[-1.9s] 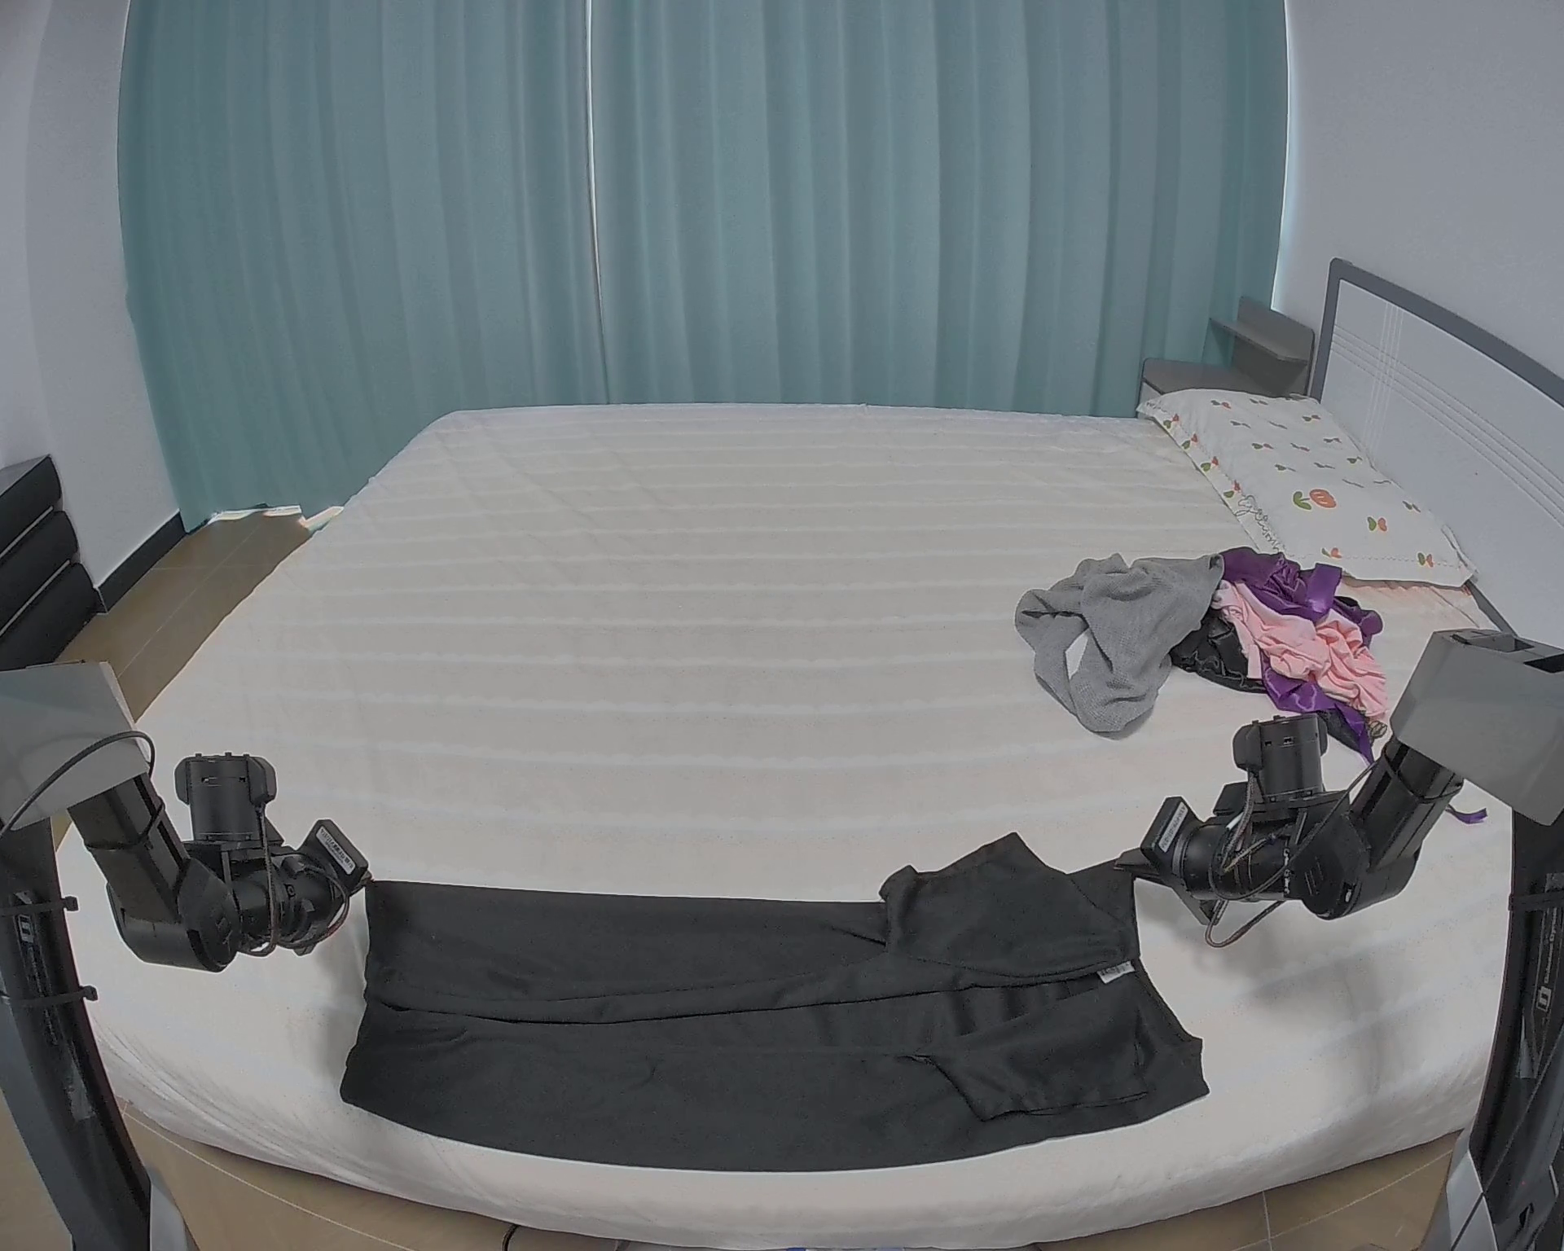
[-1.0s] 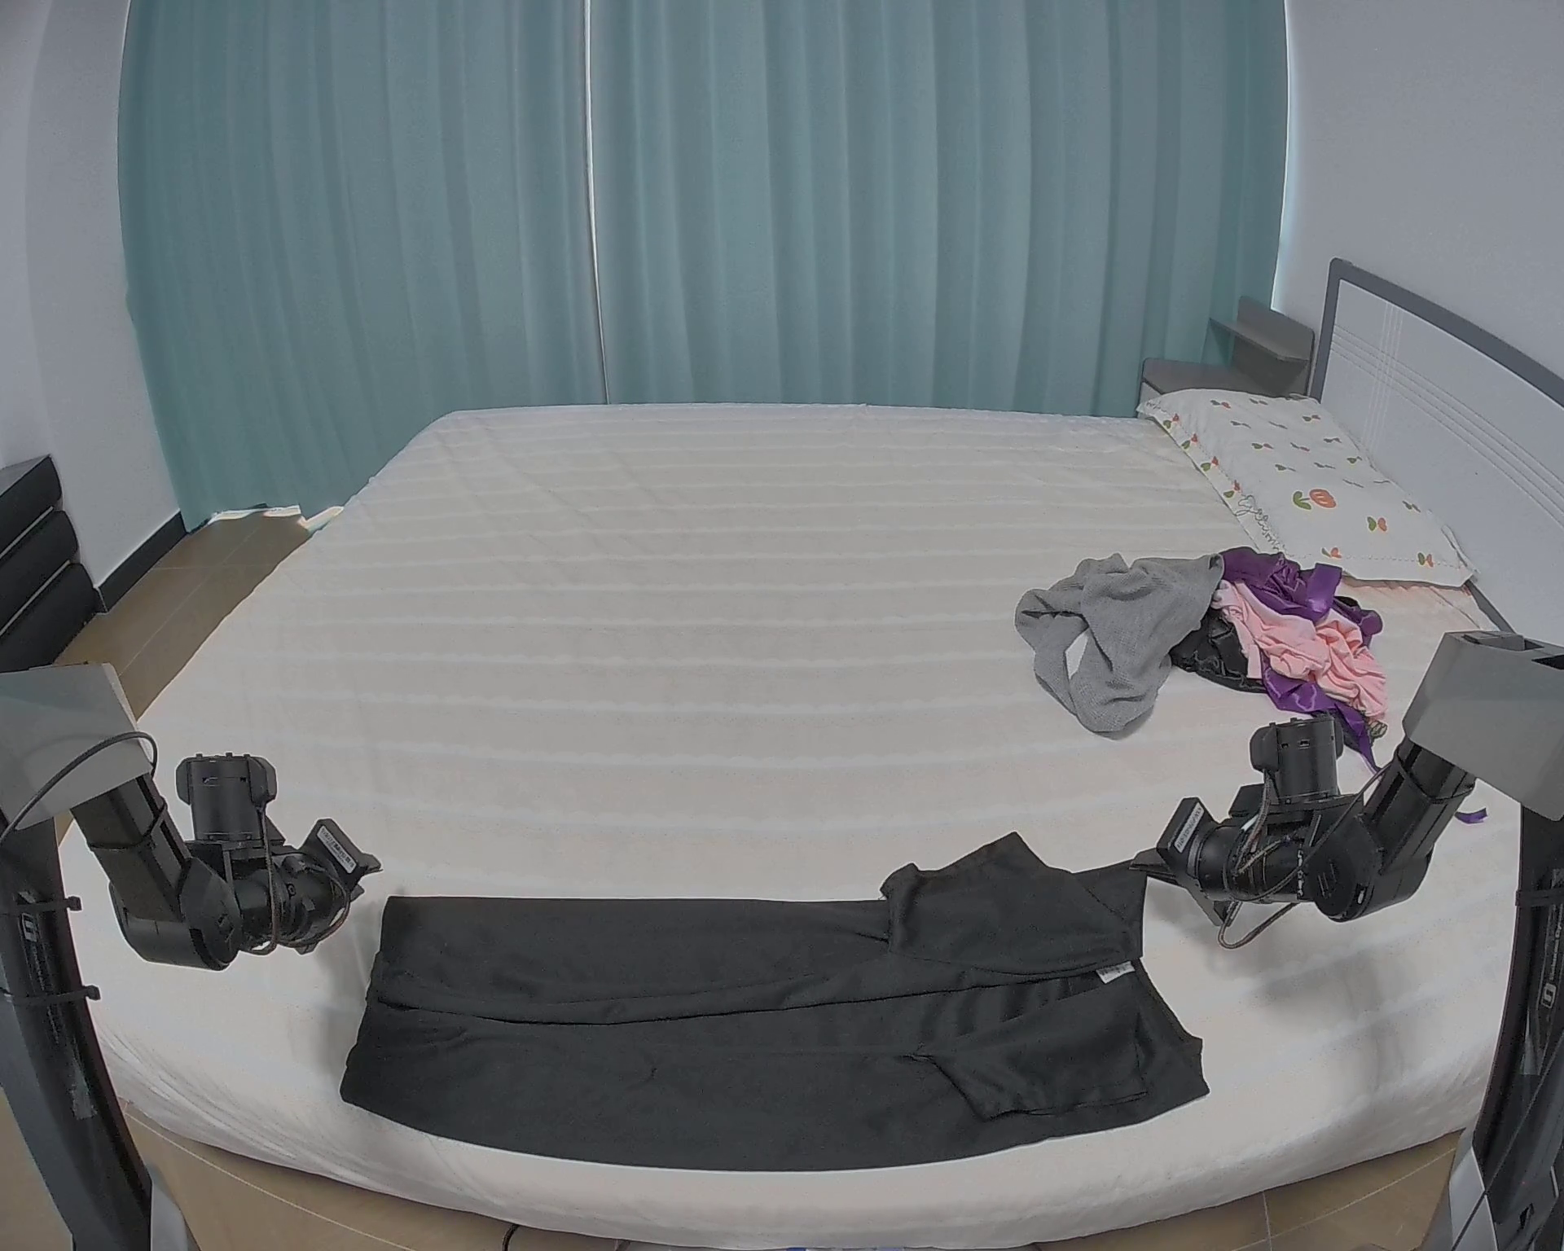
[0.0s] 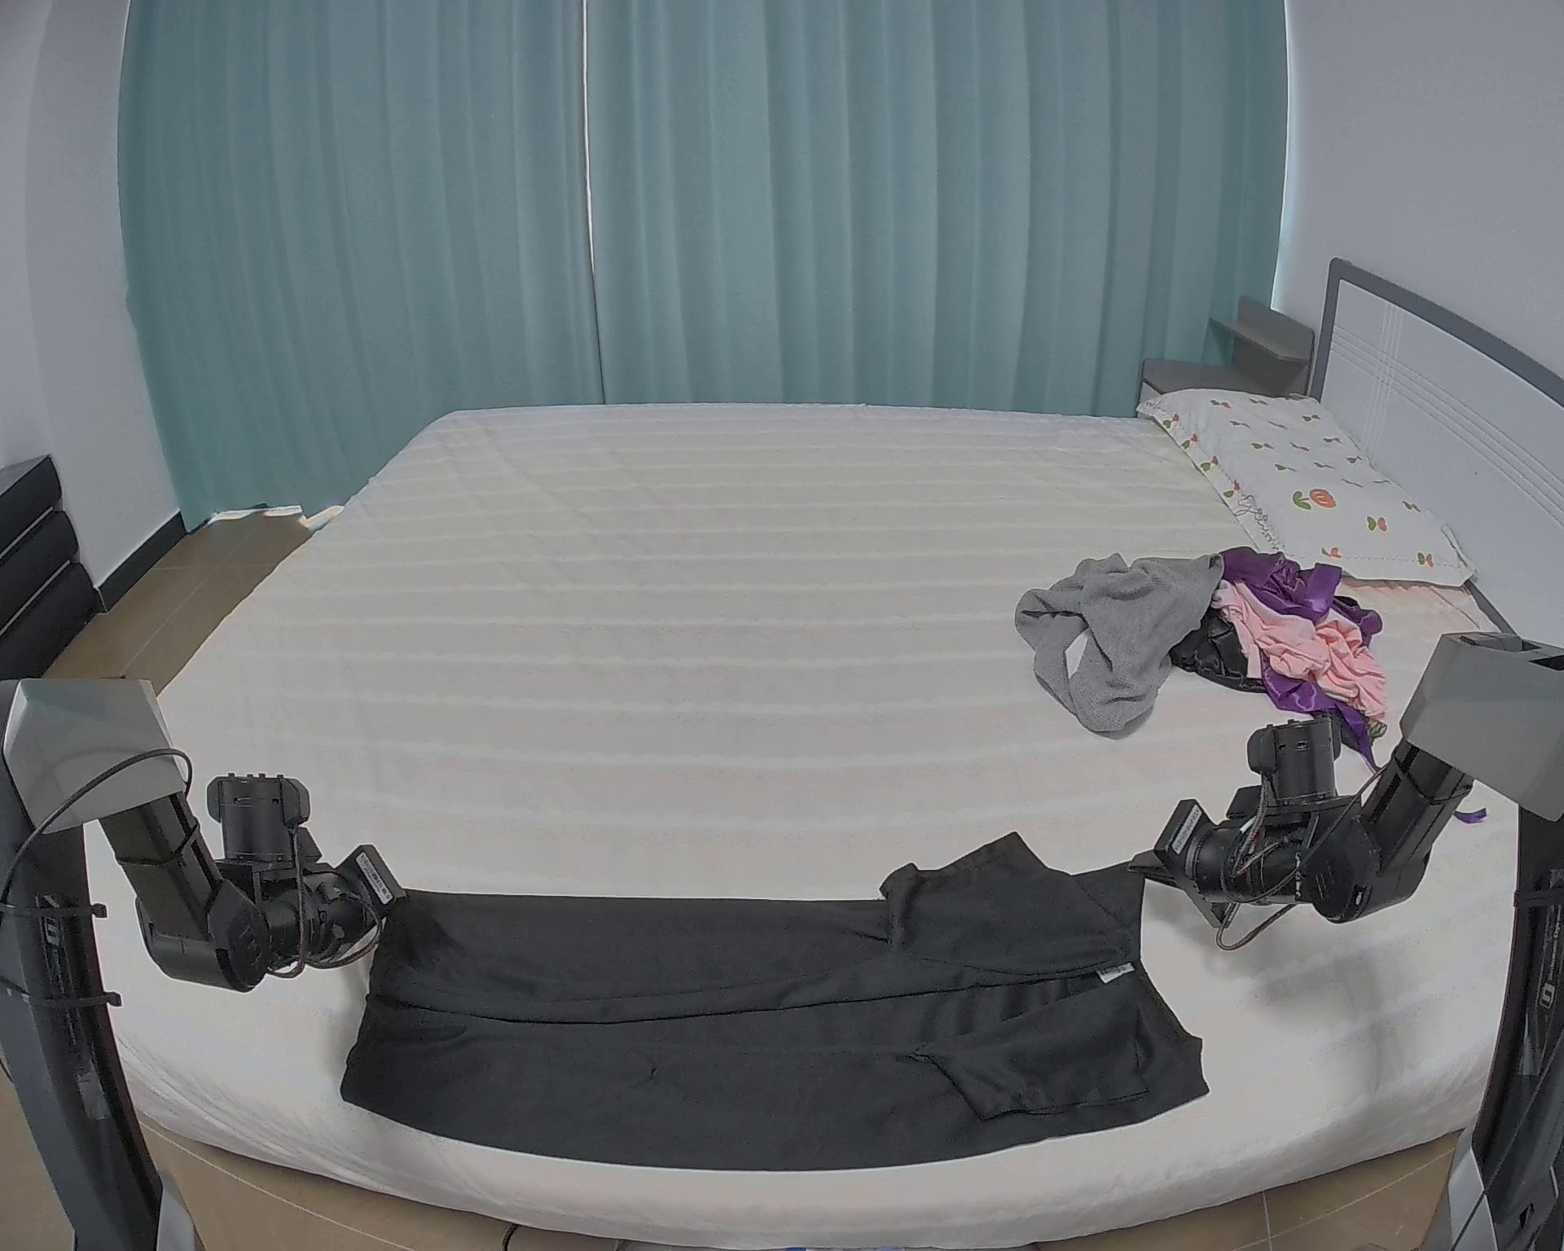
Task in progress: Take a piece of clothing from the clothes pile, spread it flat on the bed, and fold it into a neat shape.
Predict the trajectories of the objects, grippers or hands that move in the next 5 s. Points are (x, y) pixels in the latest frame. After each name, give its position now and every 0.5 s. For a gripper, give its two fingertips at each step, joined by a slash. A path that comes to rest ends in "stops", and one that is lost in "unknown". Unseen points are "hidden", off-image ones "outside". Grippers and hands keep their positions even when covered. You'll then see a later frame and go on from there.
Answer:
black shirt: (785, 1019) (783, 1018) (782, 1016) (782, 1016) (782, 1016) (782, 1016) (782, 1016) (775, 999) (770, 990) (772, 1004) (779, 1014)
robot's left gripper: (397, 898)/(400, 895) (387, 882)/(390, 879) (362, 914)/(417, 854) (359, 977)/(419, 911) (379, 957)/(398, 937) (374, 919)/(378, 915) (371, 907)/(375, 903) (369, 867)/(372, 863) (355, 761)/(357, 756) (359, 843)/(363, 838) (374, 948)/(378, 944)
robot's right gripper: (1135, 861)/(1138, 864) (1135, 862)/(1139, 866) (1109, 840)/(1158, 896) (1129, 852)/(1186, 922) (1106, 872)/(1168, 941) (1076, 901)/(1147, 962) (1073, 920)/(1112, 952) (1104, 895)/(1108, 899) (1110, 752)/(1113, 757) (1123, 851)/(1126, 856) (1130, 932)/(1134, 935)

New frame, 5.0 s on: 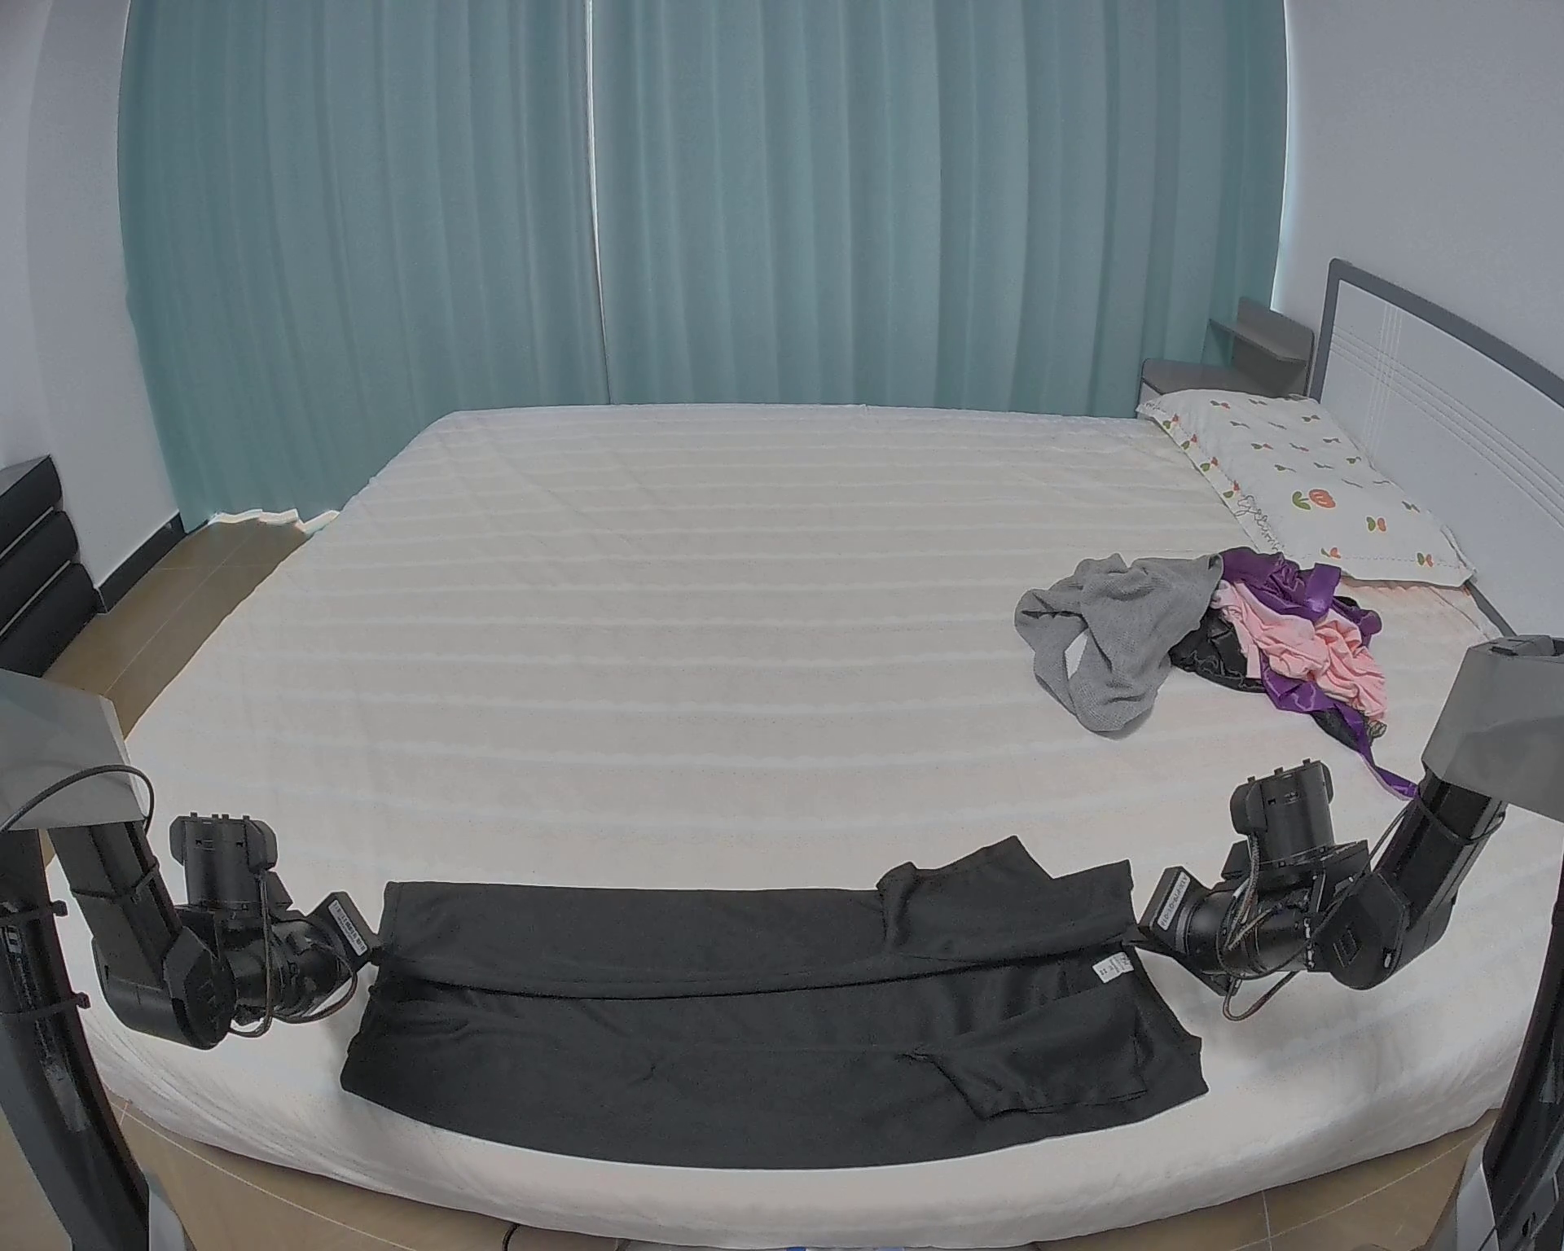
robot's left gripper: (374, 948)/(378, 944) (379, 968)/(383, 965) (355, 1006)/(419, 951) (354, 991)/(410, 922) (357, 977)/(408, 902) (359, 982)/(410, 908) (359, 983)/(409, 908) (358, 983)/(409, 908) (357, 983)/(409, 908) (357, 983)/(408, 908) (361, 1002)/(415, 929)
robot's right gripper: (1130, 932)/(1134, 935) (1133, 960)/(1137, 963) (1104, 931)/(1170, 976) (1079, 829)/(1147, 887) (1047, 865)/(1110, 905) (1033, 880)/(1092, 918) (1063, 913)/(1066, 915) (1083, 925)/(1086, 927) (1110, 954)/(1114, 956) (1100, 959)/(1133, 972) (1103, 913)/(1174, 965)

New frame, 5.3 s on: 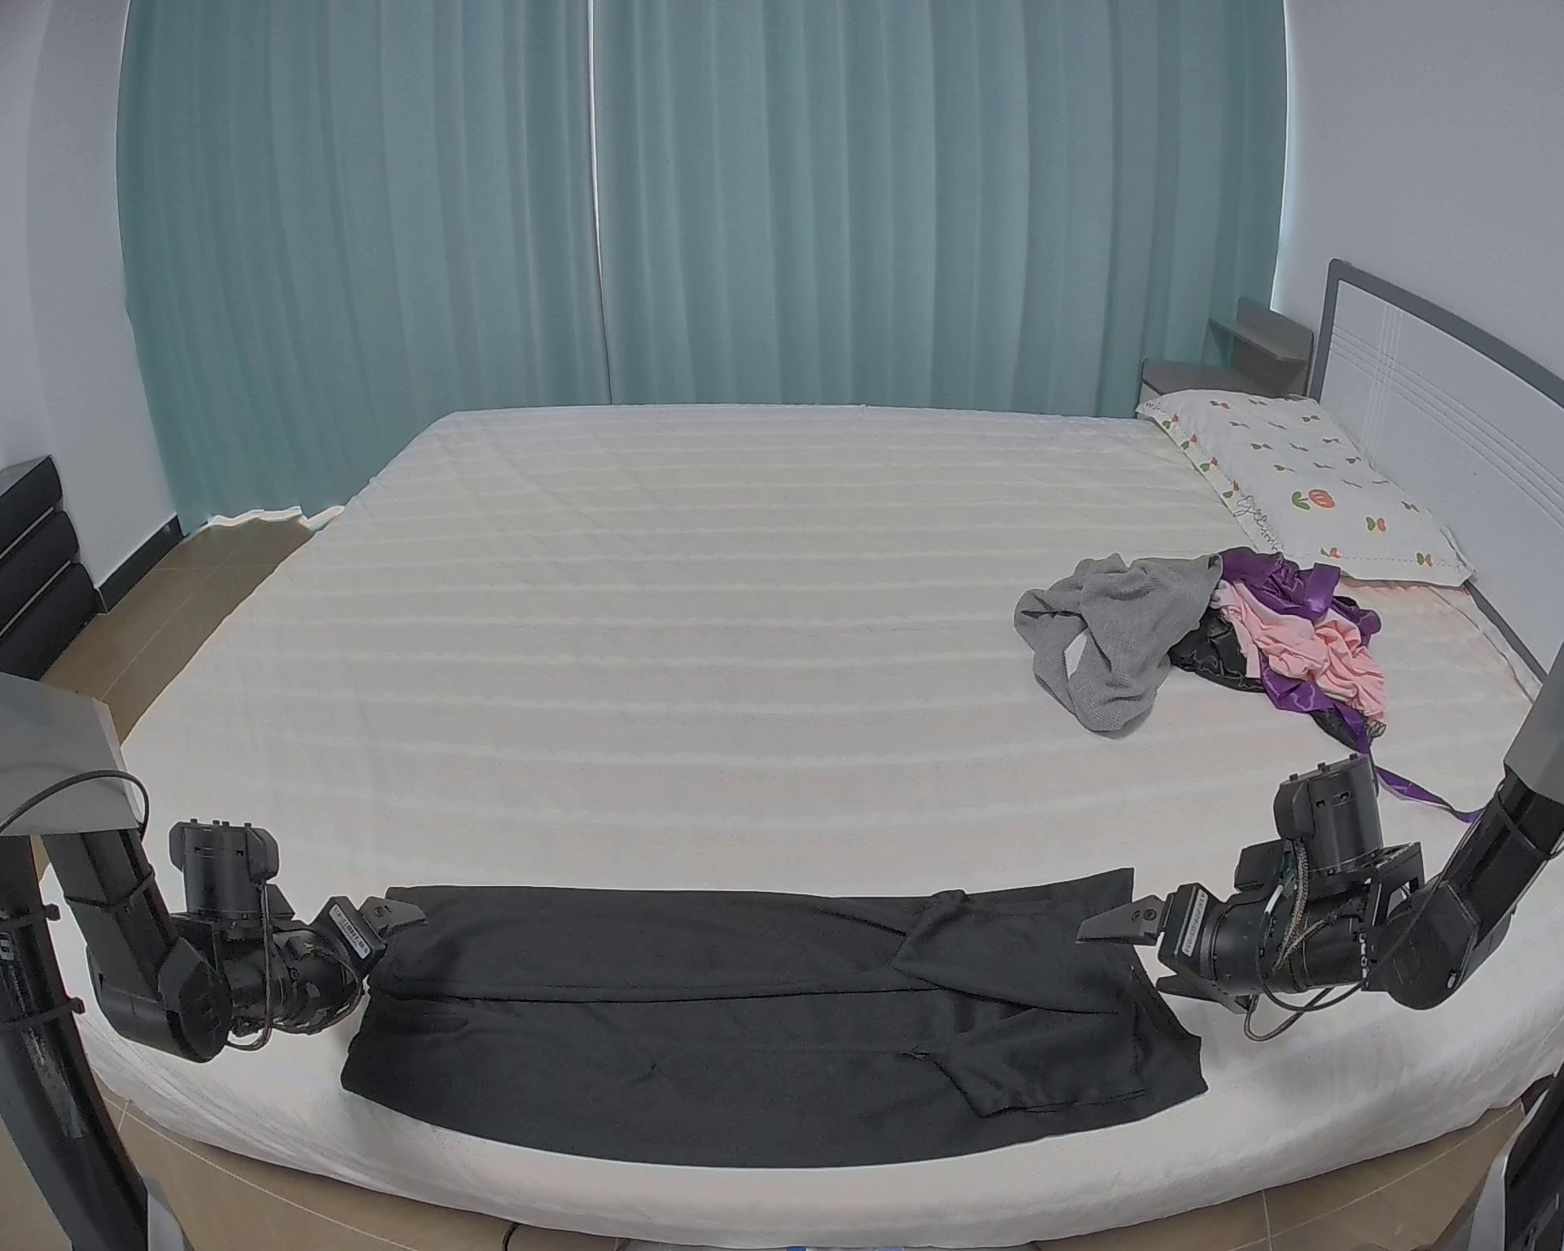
robot's left gripper: (362, 989)/(421, 920) (385, 958)/(397, 945) (380, 936)/(384, 932) (375, 918)/(378, 913) (372, 910)/(375, 905) (363, 807)/(365, 802) (351, 845)/(353, 840) (373, 942)/(376, 939) (346, 964)/(403, 897) (365, 911)/(421, 842) (393, 883)/(396, 879)
robot's right gripper: (1083, 929)/(1159, 979) (1064, 933)/(1142, 991) (1035, 951)/(1118, 1013) (1029, 936)/(1108, 1003) (1069, 967)/(1074, 971) (1097, 816)/(1100, 820) (1117, 891)/(1121, 895) (1107, 972)/(1112, 974) (1082, 910)/(1158, 964) (1093, 849)/(1160, 911) (1087, 839)/(1150, 901)

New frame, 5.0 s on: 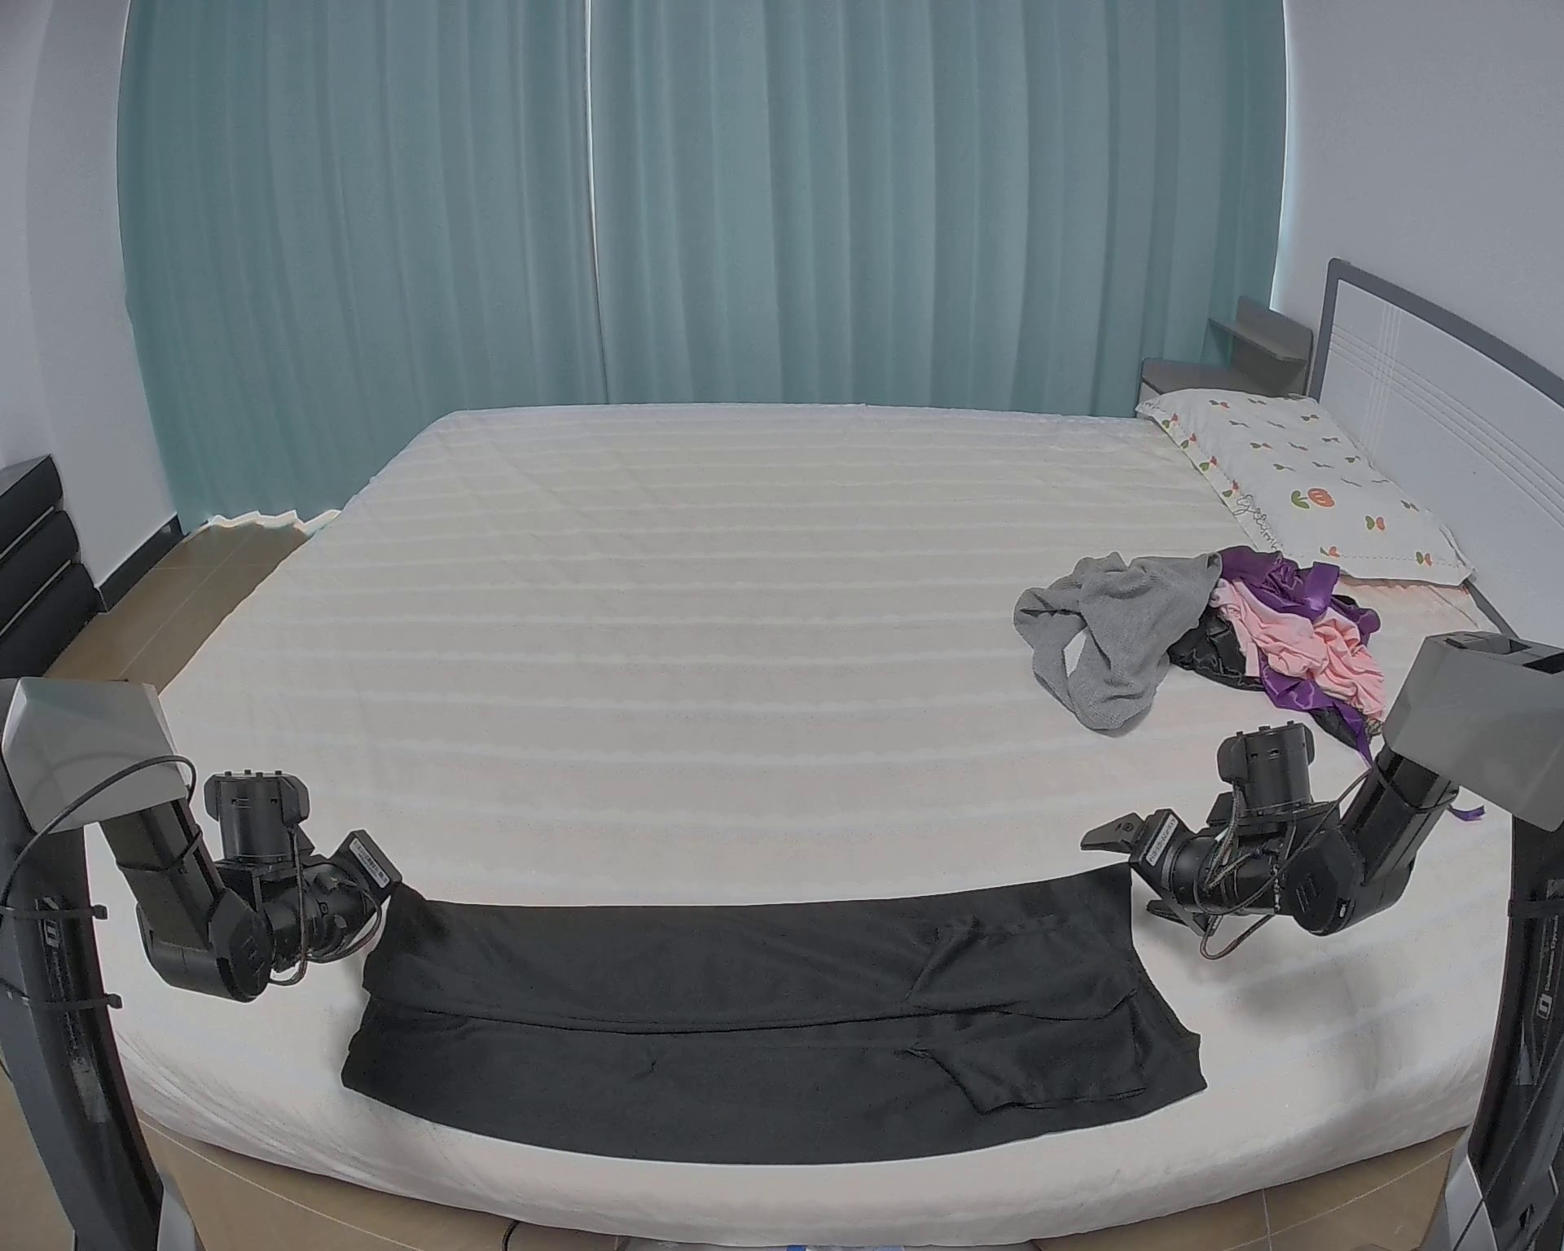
black shirt: (775, 1021) (775, 1020) (775, 1019) (775, 1011) (775, 969) (775, 945) stops
robot's left gripper: (393, 883)/(396, 879) (373, 863)/(376, 859) (369, 860)/(372, 856) (370, 875)/(372, 871) (371, 899)/(373, 894) (365, 903)/(378, 879) (382, 871)/(439, 815) (405, 890)/(473, 860) (395, 904)/(469, 883) (403, 916)/(476, 899) (430, 907)/(435, 906)
robot's right gripper: (1087, 839)/(1150, 901) (1110, 875)/(1114, 879) (1121, 867)/(1125, 871) (1109, 829)/(1161, 902) (1148, 820)/(1189, 901) (1146, 823)/(1187, 904) (1144, 829)/(1186, 909) stops

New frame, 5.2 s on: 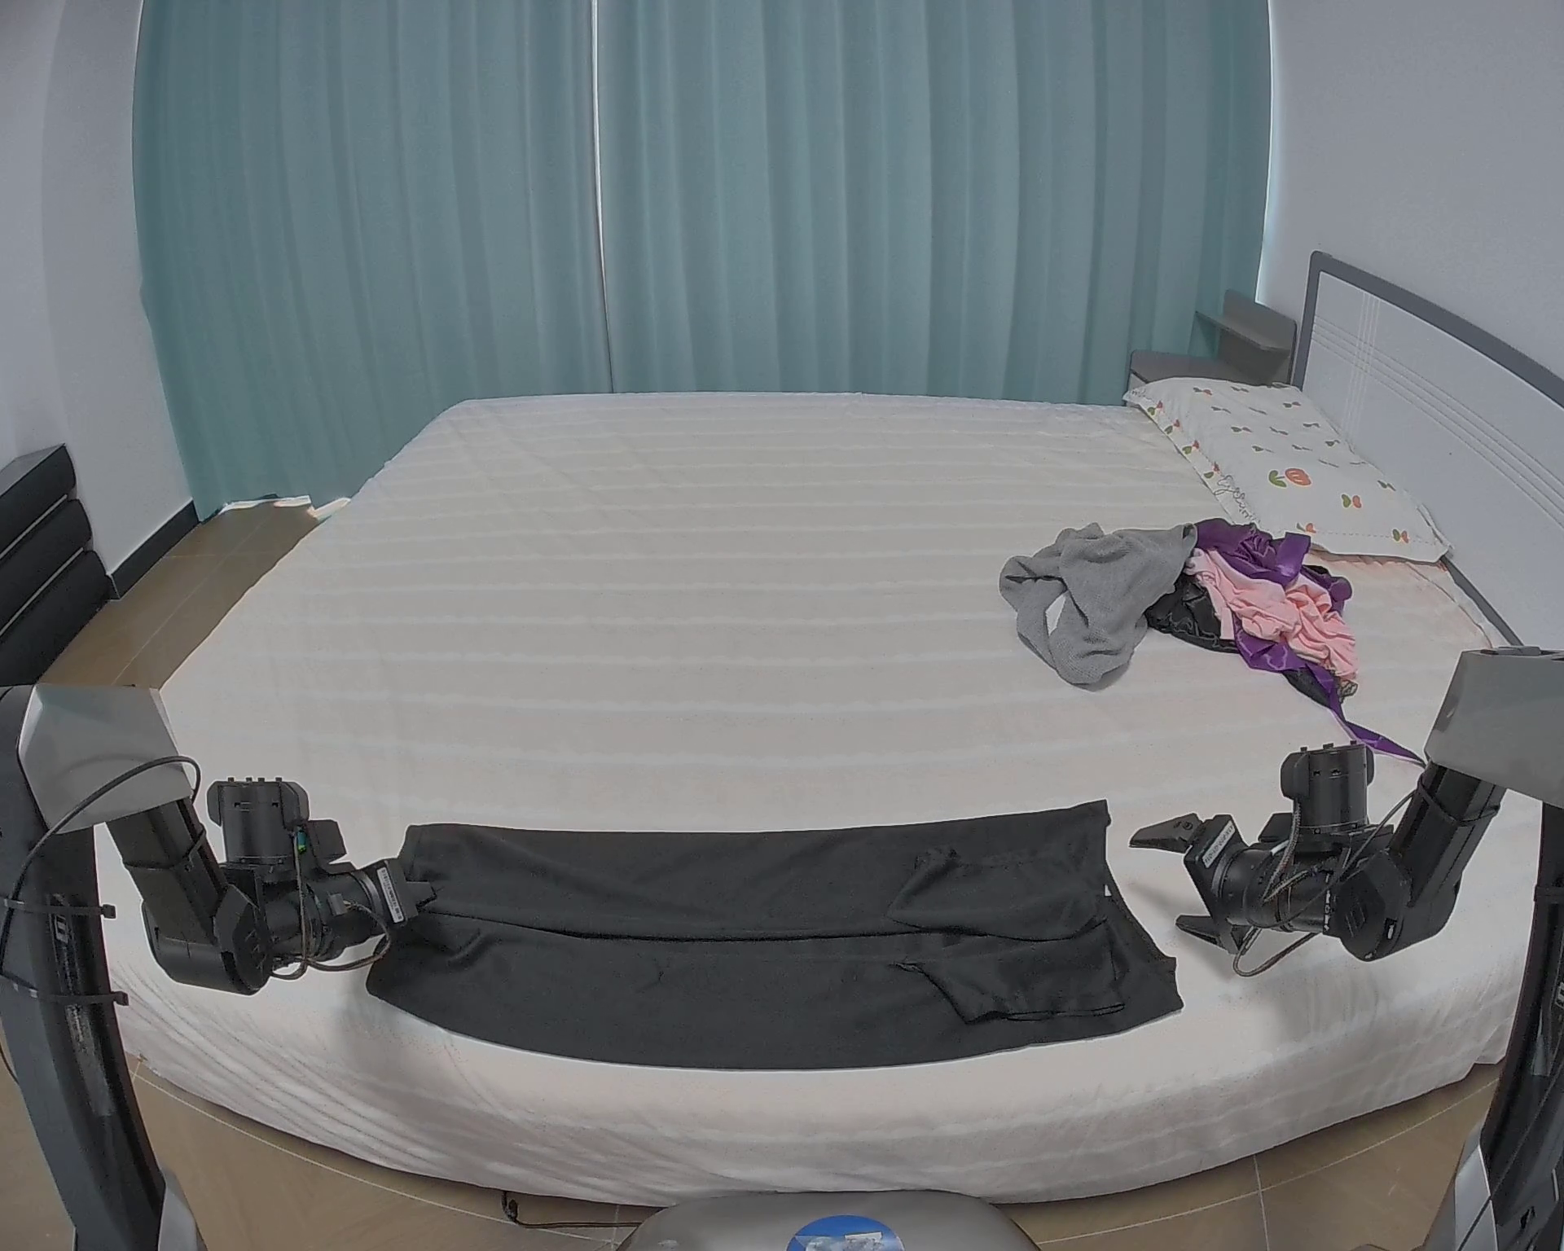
black shirt: (775, 941) (775, 938) (774, 929) (766, 904) (730, 904) (676, 905) (621, 908) (598, 917) (598, 922) (613, 923) (647, 924)
robot's left gripper: (423, 895)/(428, 893) (418, 881)/(423, 878) (419, 875)/(424, 872) (429, 849)/(434, 846) (454, 828)/(460, 825) (521, 826)/(528, 823) (592, 801)/(599, 797) (668, 808)/(679, 803) (643, 812)/(734, 748) (548, 856)/(622, 773) (501, 887)/(546, 791)
robot's right gripper: (1136, 838)/(1179, 916) (1136, 837)/(1179, 916) (1135, 837)/(1179, 915) (1136, 837)/(1179, 915) (1136, 837)/(1179, 916) (1136, 838)/(1179, 916) (1136, 838)/(1179, 916) (1135, 838)/(1179, 916) (1135, 838)/(1179, 917) (1074, 849)/(1131, 922) (952, 883)/(1047, 933)

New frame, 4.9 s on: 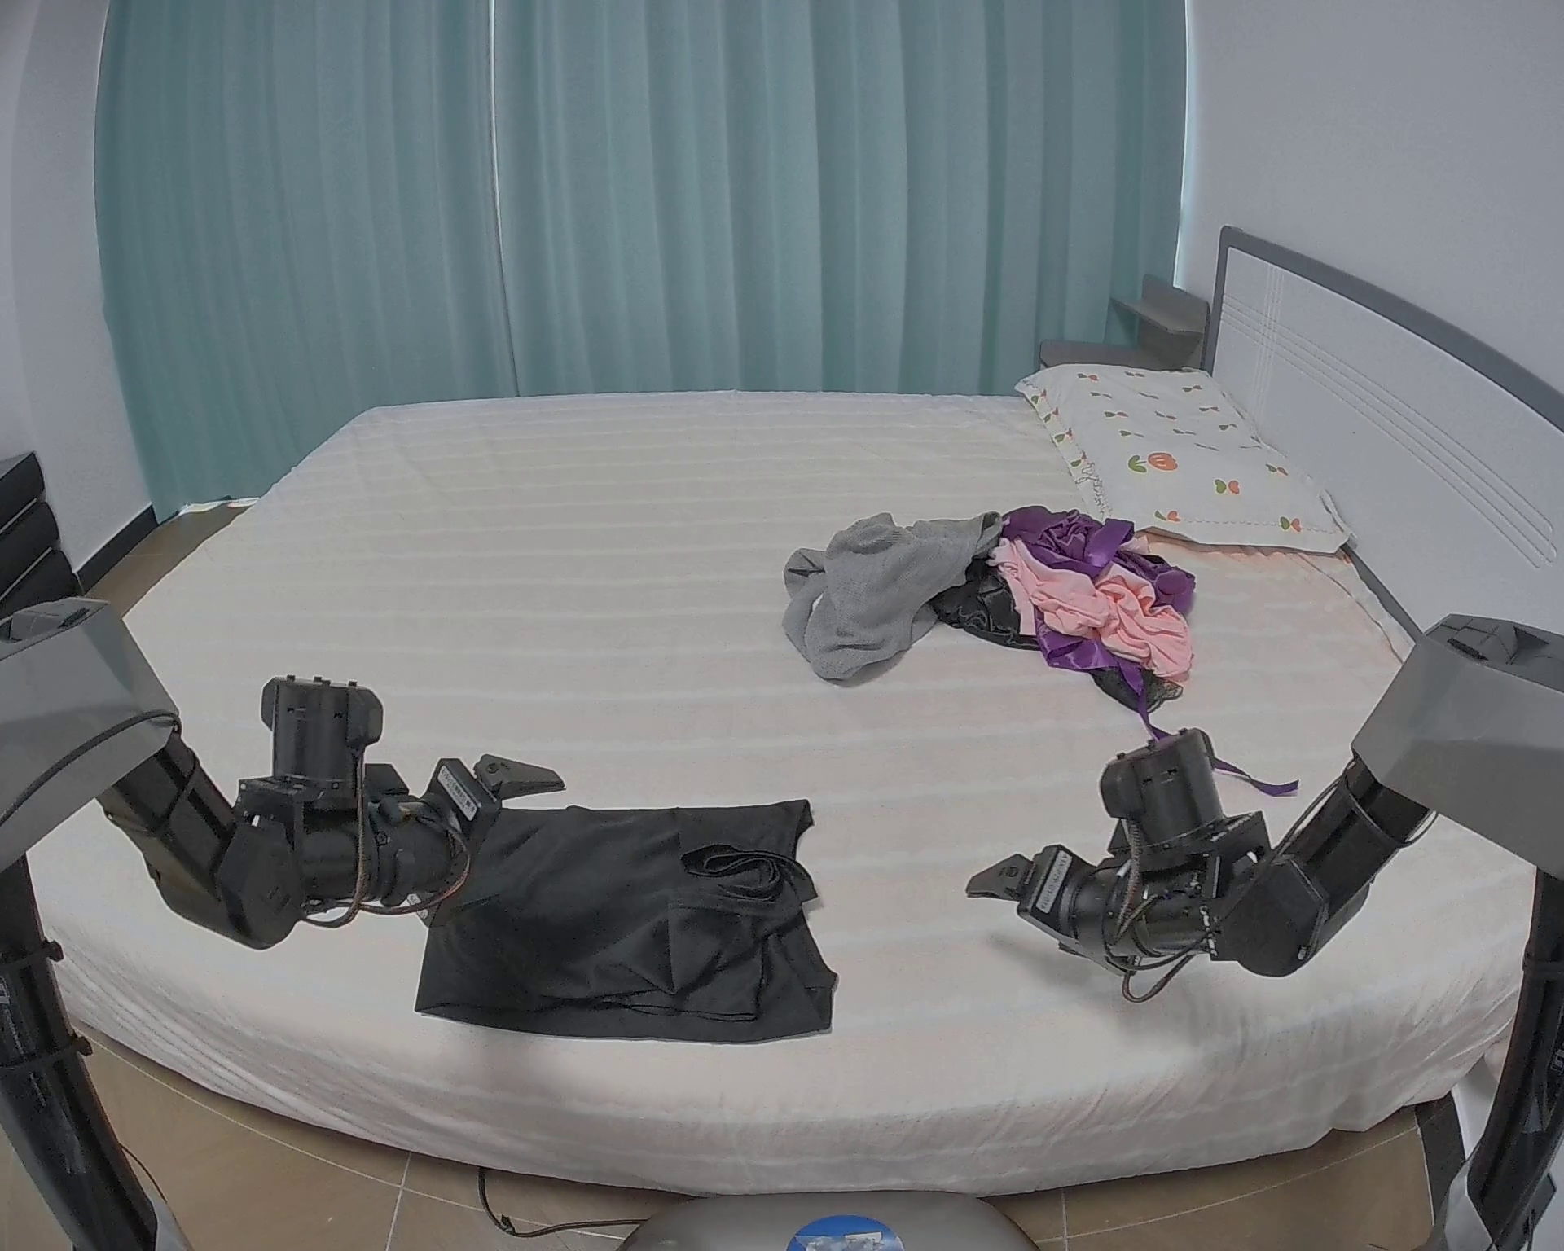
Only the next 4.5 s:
black shirt: (626, 924) (733, 927) (841, 931) stops
robot's left gripper: (511, 884)/(560, 788) (464, 903)/(500, 807) stops
robot's right gripper: (980, 881)/(1068, 936) (886, 886)/(998, 921) (876, 886)/(994, 914) (946, 909)/(1057, 936) (1040, 937)/(1142, 967) (1012, 846)/(1105, 897) (856, 834)/(952, 887) (830, 836)/(924, 887) (907, 766)/(989, 824) (963, 739)/(1035, 807)

